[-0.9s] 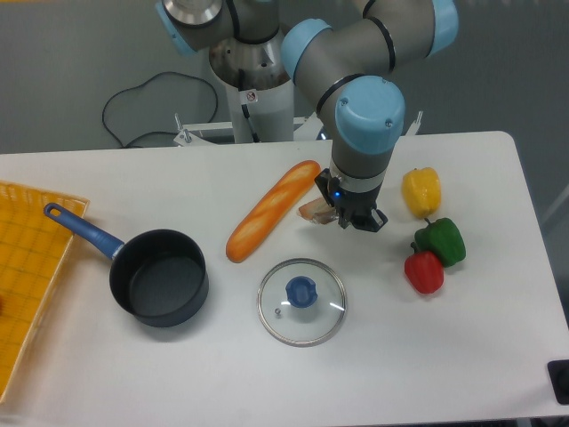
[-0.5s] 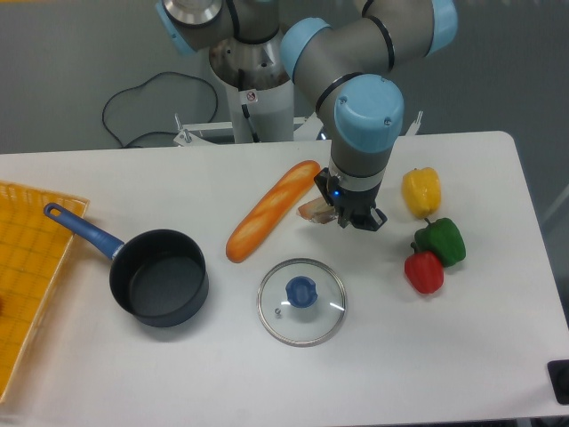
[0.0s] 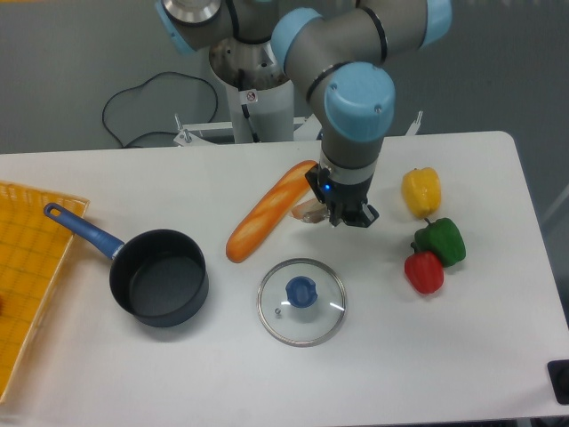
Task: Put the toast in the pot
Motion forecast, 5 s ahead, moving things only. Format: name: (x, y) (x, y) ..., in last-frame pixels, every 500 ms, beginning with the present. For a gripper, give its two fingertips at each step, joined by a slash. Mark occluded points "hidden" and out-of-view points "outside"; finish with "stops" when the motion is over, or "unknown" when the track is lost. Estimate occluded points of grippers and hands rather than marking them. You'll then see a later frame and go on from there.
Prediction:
toast slice in clear wrap: (324, 212) (290, 211) (261, 213) (237, 216) (216, 217) (201, 225) (189, 235) (176, 250) (171, 258) (162, 266) (154, 269)
gripper: (338, 222)/(338, 222) (305, 218)/(305, 218) (266, 222)/(266, 222) (230, 223)/(230, 223) (207, 229)/(207, 229) (193, 240)/(193, 240) (183, 249)/(183, 249) (171, 266)/(171, 266) (163, 274)/(163, 274) (157, 283)/(157, 283) (146, 289)/(146, 289)

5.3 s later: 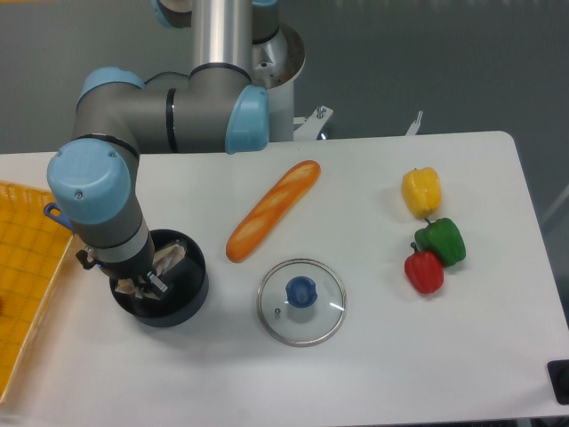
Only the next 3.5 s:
toast slice in clear wrap: (150, 271) (150, 275) (154, 275) (158, 279) (163, 284) (166, 287) stops
gripper: (144, 289)/(144, 289) (144, 295)/(144, 295) (152, 287)/(152, 287) (166, 293)/(150, 283) (193, 302)/(162, 284) (243, 300)/(199, 276) (290, 301)/(246, 273) (330, 293)/(289, 260)

